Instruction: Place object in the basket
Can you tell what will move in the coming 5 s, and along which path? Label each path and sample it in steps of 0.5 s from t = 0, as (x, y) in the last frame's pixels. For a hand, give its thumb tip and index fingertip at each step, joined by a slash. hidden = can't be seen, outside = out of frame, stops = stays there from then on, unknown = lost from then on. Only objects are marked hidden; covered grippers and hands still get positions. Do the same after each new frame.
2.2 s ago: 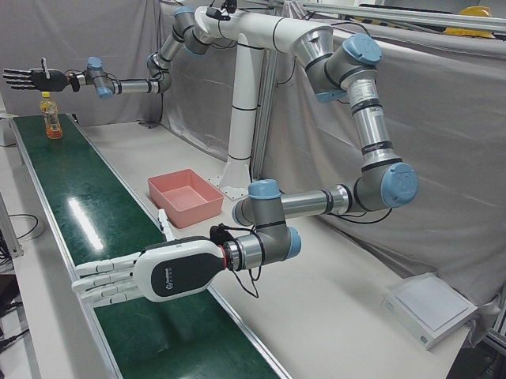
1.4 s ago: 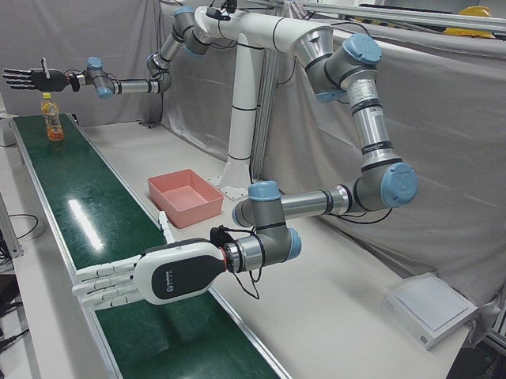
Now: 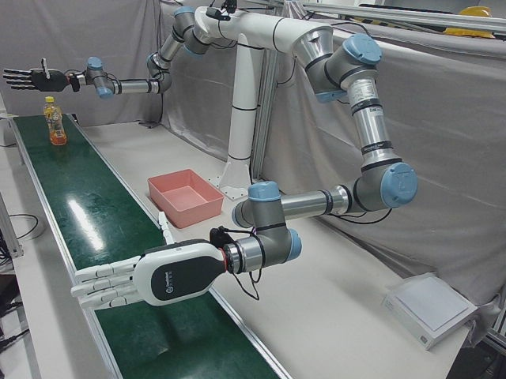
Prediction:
orange drink bottle with yellow cap: (55, 122) (56, 124) (57, 125) (58, 127) (59, 128) (60, 130) (61, 132) (62, 134) (63, 136) (65, 137) (66, 139)
right robot hand: (161, 213)/(77, 275) (161, 212)/(76, 273) (161, 211)/(76, 272) (161, 211)/(76, 272) (161, 211)/(76, 272) (161, 208)/(75, 267) (161, 205)/(74, 262) (161, 203)/(74, 259) (161, 202)/(74, 256) (162, 200)/(74, 254) (163, 199)/(75, 252)

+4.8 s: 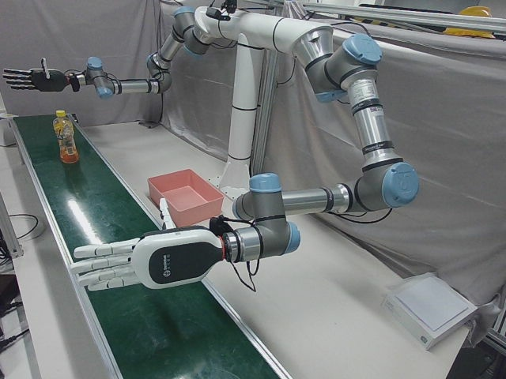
orange drink bottle with yellow cap: (66, 138) (66, 140) (68, 142) (69, 144) (70, 145) (72, 148) (73, 150) (75, 152) (76, 154) (77, 156) (79, 158)
right robot hand: (163, 199)/(75, 253) (163, 198)/(75, 252) (163, 198)/(75, 251) (164, 198)/(77, 251) (166, 200)/(80, 255) (169, 203)/(85, 260) (171, 206)/(87, 264) (169, 209)/(84, 265) (167, 211)/(80, 267) (165, 213)/(77, 269) (163, 214)/(75, 270)

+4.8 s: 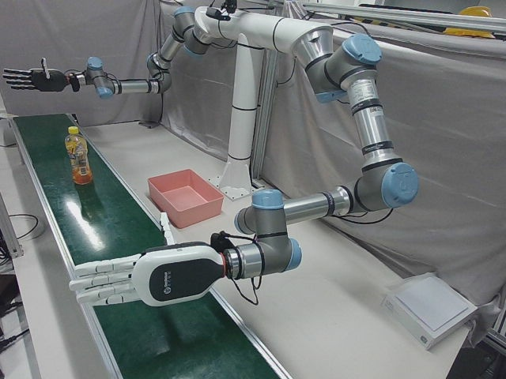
orange drink bottle with yellow cap: (78, 157) (80, 159) (81, 162) (83, 164) (85, 167) (87, 169) (89, 172) (90, 174) (92, 177) (94, 180) (96, 183)
right robot hand: (163, 214)/(75, 270) (163, 214)/(75, 271) (161, 212)/(73, 268) (153, 200)/(66, 245) (145, 188)/(59, 223) (138, 185)/(54, 219) (132, 183)/(51, 214) (131, 179)/(52, 206) (131, 175)/(53, 198) (131, 173)/(57, 197) (131, 173)/(60, 198)

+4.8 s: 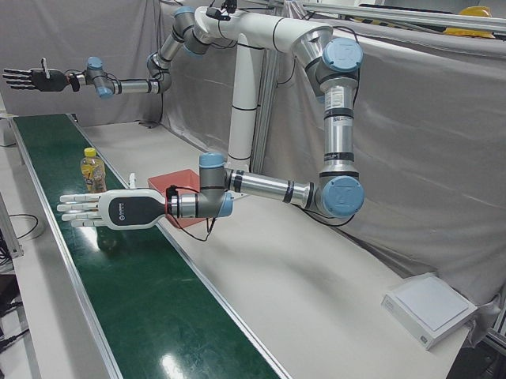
orange drink bottle with yellow cap: (96, 182) (97, 185) (99, 188) (101, 190) (104, 192) (109, 189) (115, 185) (135, 176) (157, 167) (178, 158) (184, 158)
right robot hand: (132, 174)/(61, 198) (130, 171)/(58, 196) (128, 168)/(55, 195) (127, 169)/(55, 195) (126, 169)/(57, 192) (120, 166)/(68, 181) (115, 164)/(80, 170) (134, 157)/(105, 162) (156, 150)/(131, 153) (176, 143)/(155, 146) (185, 143)/(158, 147)

